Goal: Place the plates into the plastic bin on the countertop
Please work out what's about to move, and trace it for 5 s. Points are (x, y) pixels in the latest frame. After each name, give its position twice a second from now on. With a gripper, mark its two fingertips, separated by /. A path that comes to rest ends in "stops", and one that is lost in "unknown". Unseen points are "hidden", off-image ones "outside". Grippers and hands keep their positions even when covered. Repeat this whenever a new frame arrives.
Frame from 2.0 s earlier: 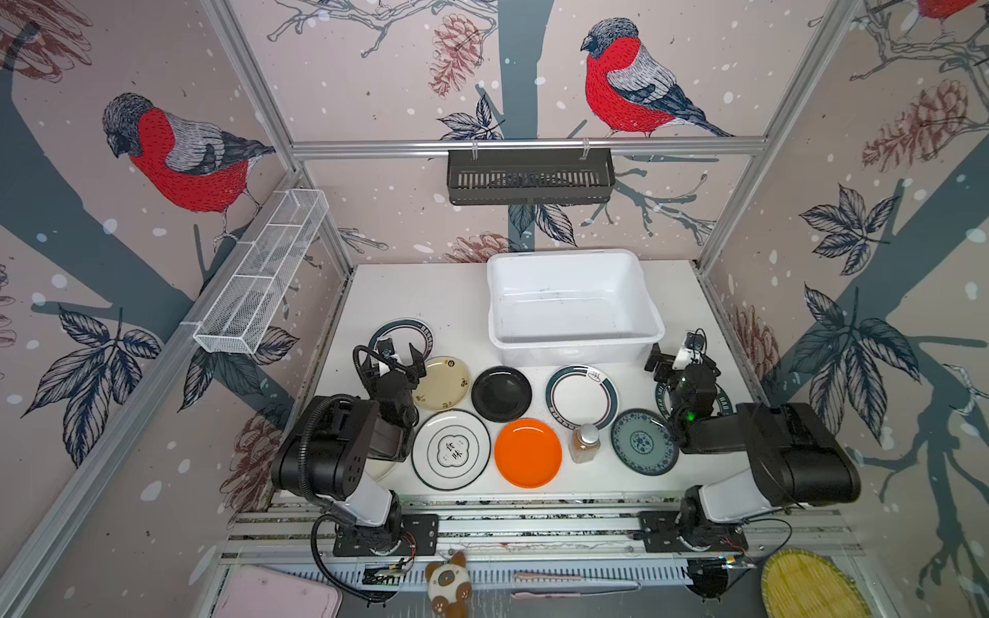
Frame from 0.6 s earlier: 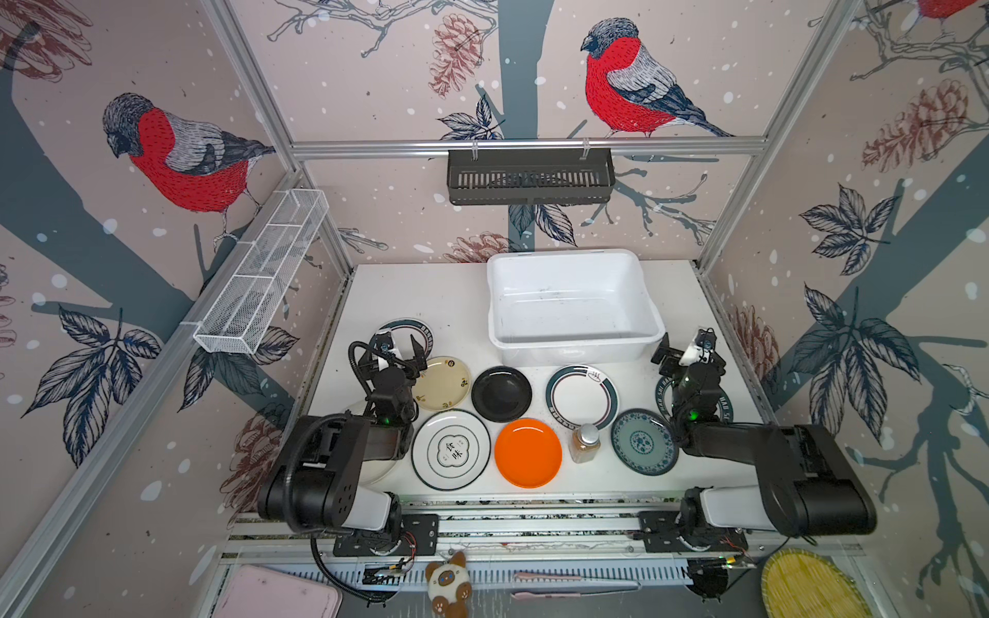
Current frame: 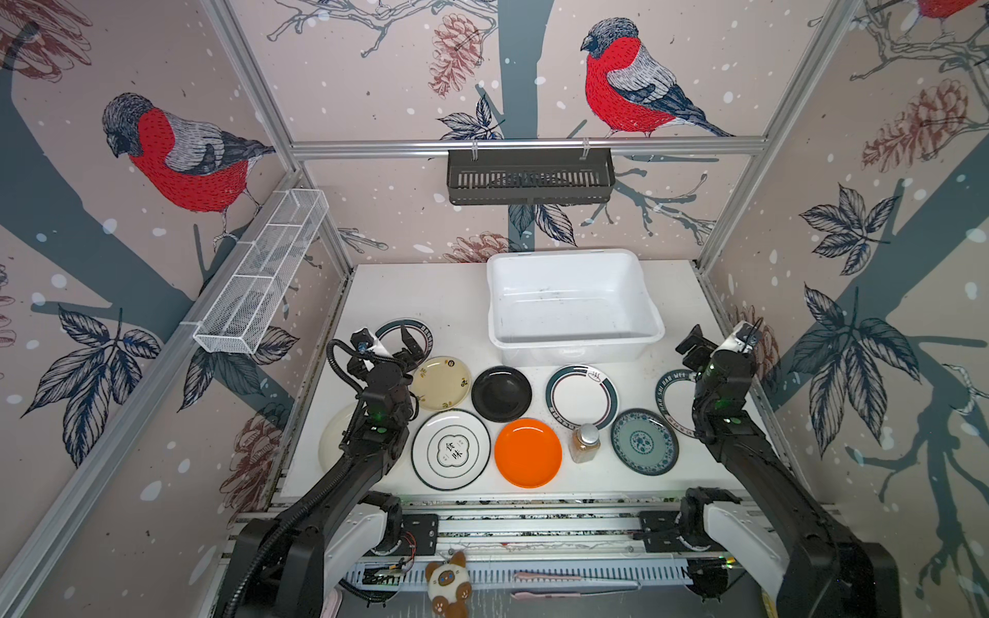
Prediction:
robot's left gripper: (362, 343)/(402, 325) (389, 344)/(427, 329) (407, 344)/(444, 335) (414, 346)/(451, 339) (412, 345)/(449, 338) (411, 346)/(448, 339) (409, 346)/(447, 339) (409, 346)/(447, 339) (423, 347)/(458, 343) (437, 343)/(468, 346) (440, 344)/(472, 347)
robot's right gripper: (698, 326)/(736, 348) (695, 347)/(729, 373) (671, 371)/(701, 396) (658, 383)/(687, 408) (663, 370)/(688, 396) (667, 350)/(690, 376) (669, 337)/(690, 363) (678, 325)/(701, 350) (674, 366)/(698, 396) (665, 398)/(683, 432) (672, 402)/(679, 431)

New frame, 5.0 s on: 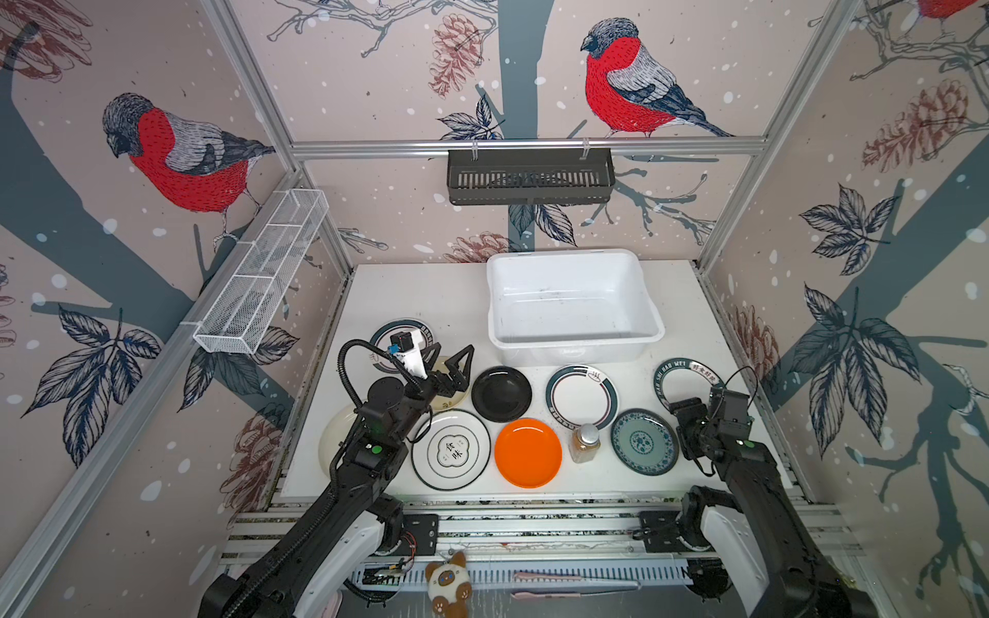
white plate with lettered green rim: (691, 391) (691, 391) (691, 391) (691, 391) (689, 386) (688, 379) (674, 375) (680, 375) (687, 377) (703, 374) (709, 355)
robot's right gripper: (672, 402)/(679, 431) (683, 402)/(688, 425) (685, 406)/(690, 428) (685, 410)/(690, 426) (687, 407)/(690, 419) (688, 403)/(690, 409) (691, 401)/(691, 404) (701, 398)/(701, 399) (713, 396)/(713, 397) (728, 387)/(729, 388) (736, 369)/(736, 370)

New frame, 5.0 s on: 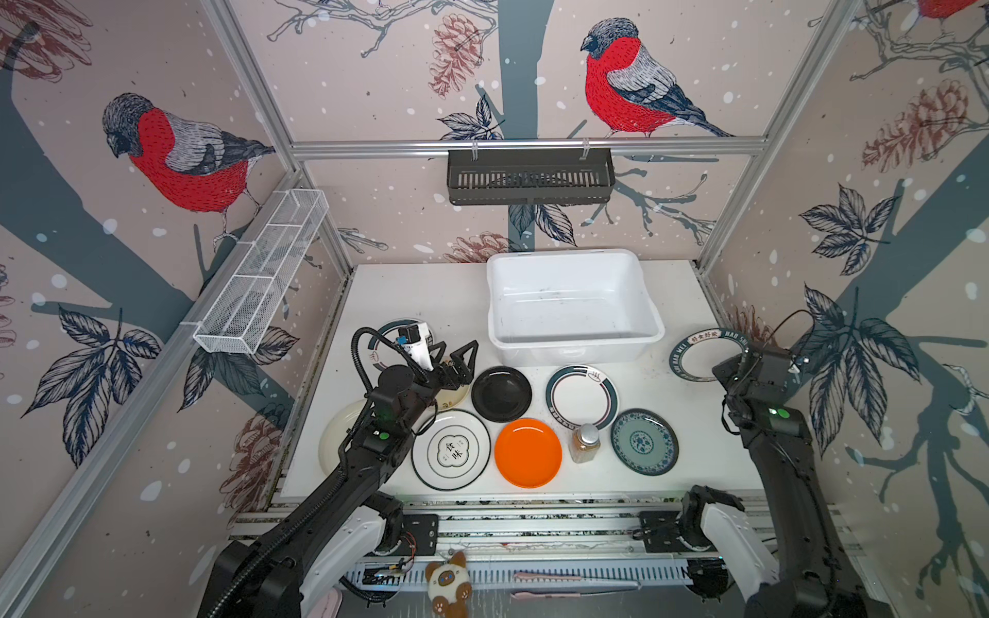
white plate with lettered green rim: (709, 354) (727, 318) (670, 293) (617, 289) (568, 294) (547, 305) (535, 318) stops
robot's left gripper: (446, 343)/(476, 343) (446, 343)/(476, 342) (454, 331)/(483, 333) (476, 328)/(499, 333) (476, 326)/(499, 330) (475, 332)/(499, 334) (469, 337)/(495, 336) (465, 340)/(493, 339) (450, 340)/(482, 337) (419, 351)/(452, 336) (378, 358)/(408, 338)
robot's right gripper: (738, 367)/(738, 368) (763, 334)/(763, 335) (705, 301)/(706, 302) (637, 283)/(638, 283) (593, 283)/(594, 284) (574, 293)/(574, 293) (564, 308)/(564, 308) (560, 309)/(573, 314) (565, 285)/(595, 292) (567, 313)/(593, 311) (570, 329)/(591, 324)

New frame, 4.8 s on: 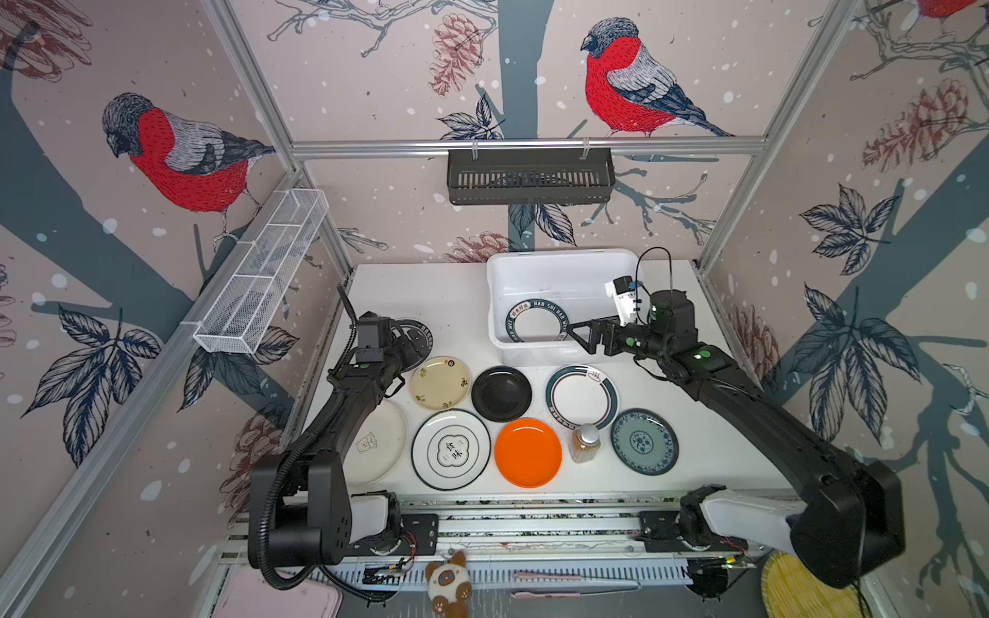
white plate with green and red rim: (400, 346) (400, 346) (400, 346) (400, 346) (401, 344) (403, 341) (405, 337) (407, 328) (426, 307) (463, 296) (497, 301)
robot's left gripper: (394, 358)/(424, 338) (369, 377)/(400, 356) (355, 377)/(374, 360) (362, 376)/(375, 364) (371, 368)/(381, 358) (374, 357)/(378, 353) (377, 351)/(379, 349) (378, 339)/(379, 338) (386, 311)/(388, 310) (426, 297)/(427, 297) (456, 299)/(458, 299)
robot's right gripper: (567, 328)/(590, 323) (574, 338)/(592, 333) (575, 345)/(593, 340) (575, 349)/(592, 345) (576, 345)/(593, 341) (575, 341)/(593, 340) (575, 340)/(594, 340) (572, 338)/(591, 338) (571, 322)/(594, 321) (572, 316)/(596, 317) (566, 304)/(586, 306)

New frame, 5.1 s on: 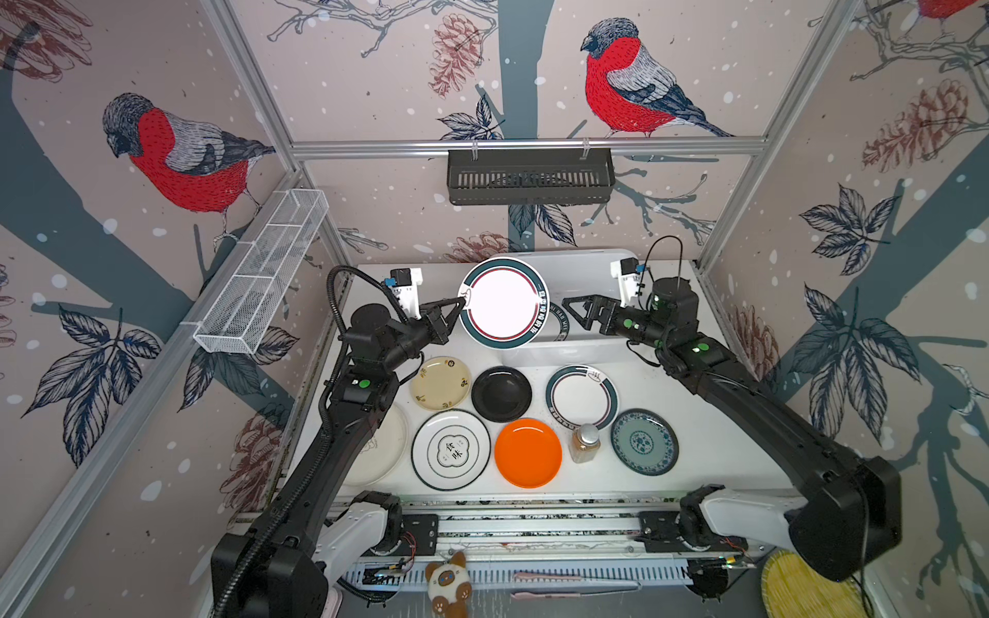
white plate with green and red rim: (504, 303) (526, 306) (527, 306) (547, 293) (565, 284) (557, 296) (542, 312) (529, 318) stops
robot's left gripper: (463, 300)/(464, 300) (486, 300)/(488, 300) (487, 301)/(490, 301) (472, 299)/(498, 301) (460, 304)/(490, 306) (453, 308)/(484, 309) (446, 309)/(479, 309) (447, 310)/(480, 309) (445, 314)/(479, 312) (424, 343)/(459, 334) (400, 380)/(433, 364)
robot's right gripper: (563, 303)/(583, 305) (551, 303)/(563, 303) (554, 300)/(555, 300) (563, 294)/(564, 294) (593, 280)/(594, 281) (578, 288)/(579, 289) (558, 306)/(559, 306) (542, 306)/(553, 309) (537, 296)/(565, 301) (559, 280)/(590, 283) (575, 300)/(602, 302)

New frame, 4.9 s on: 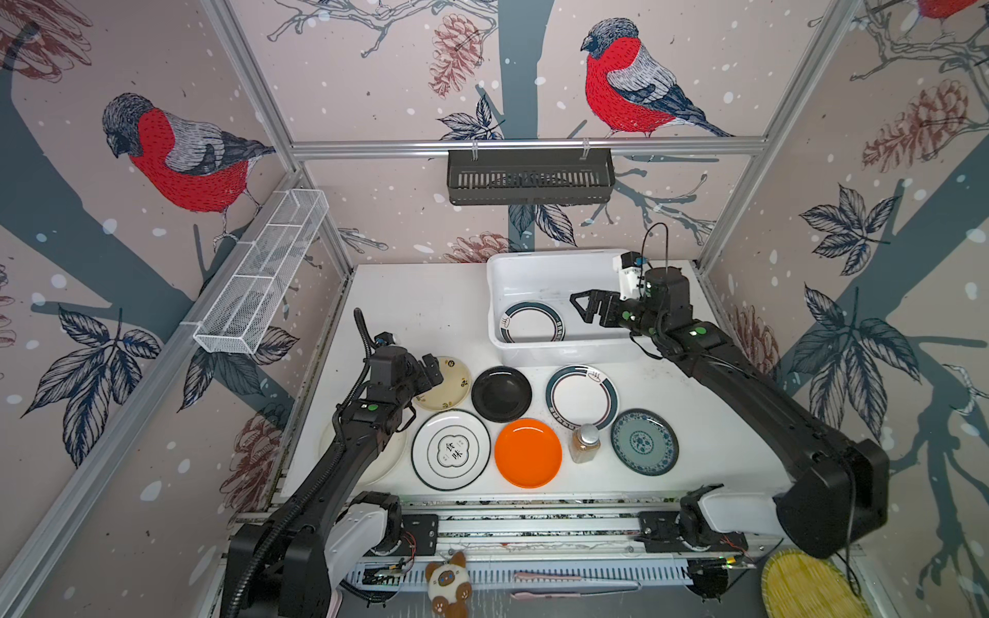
small yellow plate: (440, 382) (440, 382) (440, 382) (440, 382) (440, 382) (442, 377) (443, 371) (444, 366) (446, 358) (450, 343) (469, 324)
robot's left gripper: (402, 375)/(436, 360) (398, 388)/(425, 372) (402, 390)/(420, 379) (408, 392)/(421, 382) (411, 390)/(421, 382) (413, 388)/(418, 384) (418, 379)/(419, 378) (418, 378)/(419, 377) (419, 365)/(420, 364) (417, 352)/(418, 351) (440, 328)/(441, 327)
robot's right gripper: (572, 297)/(600, 299) (584, 318)/(610, 317) (587, 325)/(612, 328) (587, 326)/(611, 330) (586, 328)/(610, 332) (591, 330)/(616, 335) (592, 330)/(618, 336) (593, 328)/(618, 334) (585, 324)/(608, 331) (559, 327)/(580, 333) (530, 323)/(556, 325)

